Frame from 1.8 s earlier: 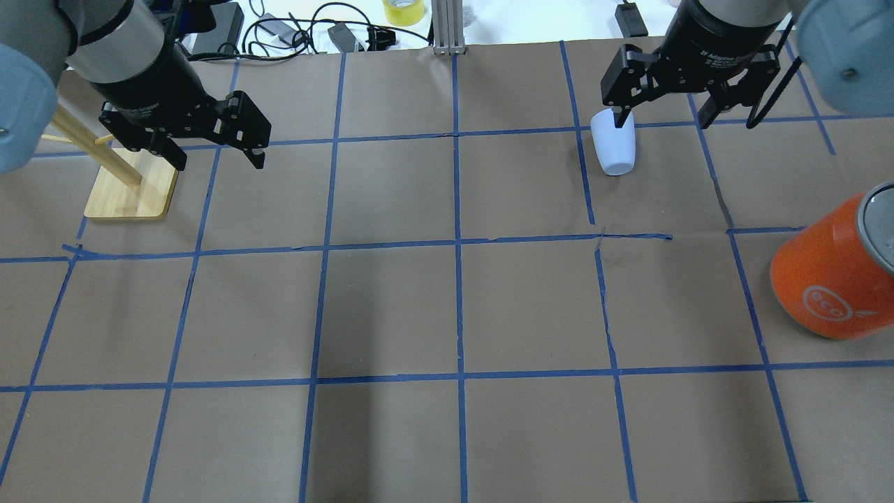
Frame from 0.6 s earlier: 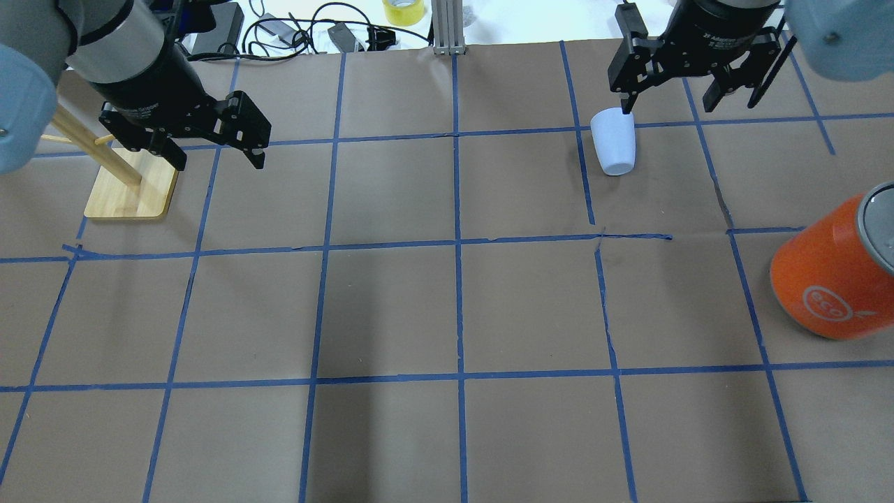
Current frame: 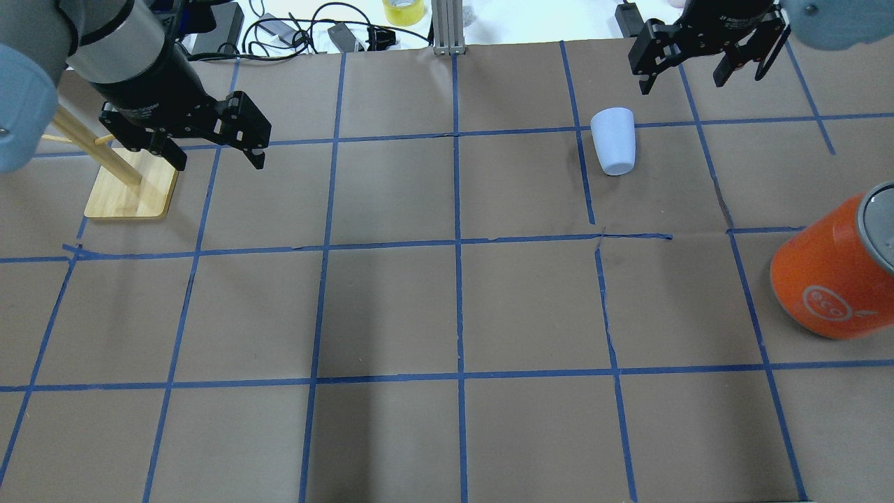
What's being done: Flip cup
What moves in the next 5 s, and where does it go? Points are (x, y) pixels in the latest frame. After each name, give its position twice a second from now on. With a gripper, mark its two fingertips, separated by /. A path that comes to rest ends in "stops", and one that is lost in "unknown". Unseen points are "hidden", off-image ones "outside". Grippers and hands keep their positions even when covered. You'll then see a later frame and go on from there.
pale blue cup: (613, 141) (613, 141) (613, 141) (598, 141) (567, 141) (523, 148) (457, 168) (441, 181) (426, 203) (423, 214) (423, 214)
robot's right gripper: (648, 90)/(710, 84) (616, 114)/(666, 111) (599, 134)/(644, 131) (596, 138)/(638, 136) (584, 130)/(622, 127) (483, 148)/(520, 134) (428, 176)/(455, 147) (427, 199)/(430, 161) (427, 220)/(421, 184) (424, 230)/(416, 190) (421, 219)/(415, 174)

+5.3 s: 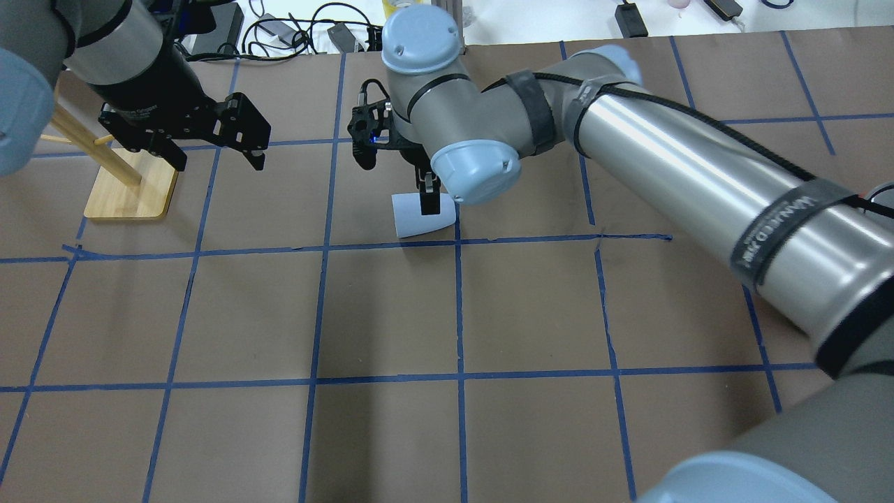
pale blue cup: (423, 214) (423, 214) (423, 214) (423, 214) (423, 214) (423, 214) (423, 214) (423, 214) (423, 212) (418, 201) (395, 158)
robot's left gripper: (189, 165)/(260, 164) (208, 158)/(276, 152) (256, 161)/(307, 137) (303, 179)/(338, 147) (335, 201)/(363, 172) (358, 205)/(381, 176) (382, 207)/(404, 181) (401, 208)/(421, 182) (413, 199)/(422, 186) (415, 181)/(417, 179) (396, 136)/(398, 133)
robot's right gripper: (433, 206)/(430, 158) (505, 177)/(519, 123) (561, 151)/(607, 107) (575, 134)/(645, 113) (592, 123)/(669, 120) (595, 123)/(673, 124) (598, 133)/(678, 134) (597, 99)/(678, 101) stops

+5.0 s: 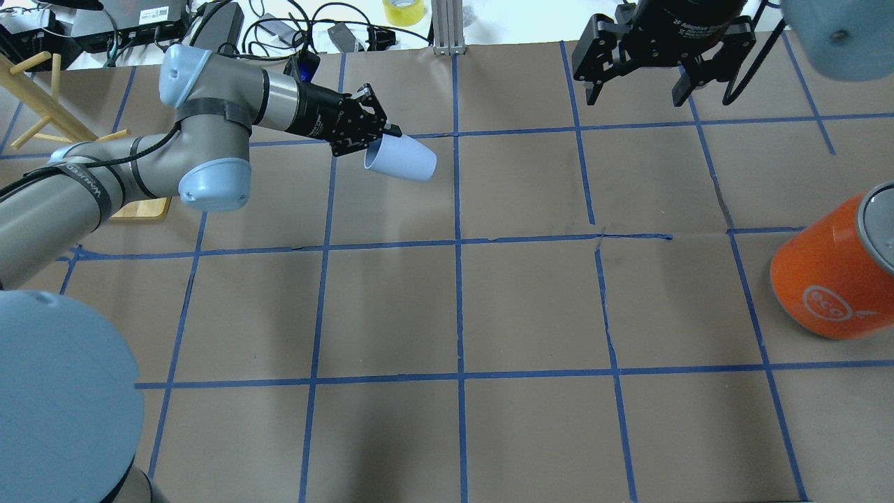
pale blue cup: (400, 158) (316, 163) (249, 150) (235, 151) (248, 156) (258, 162) stops
robot's left gripper: (398, 136)/(400, 133) (332, 143)/(334, 141) (257, 134)/(260, 134) (248, 138)/(251, 138) (258, 140)/(261, 140) (268, 145)/(271, 145) (252, 140)/(280, 138) (250, 150)/(305, 146) (245, 154)/(312, 151) (201, 143)/(277, 140) (192, 149)/(269, 147)

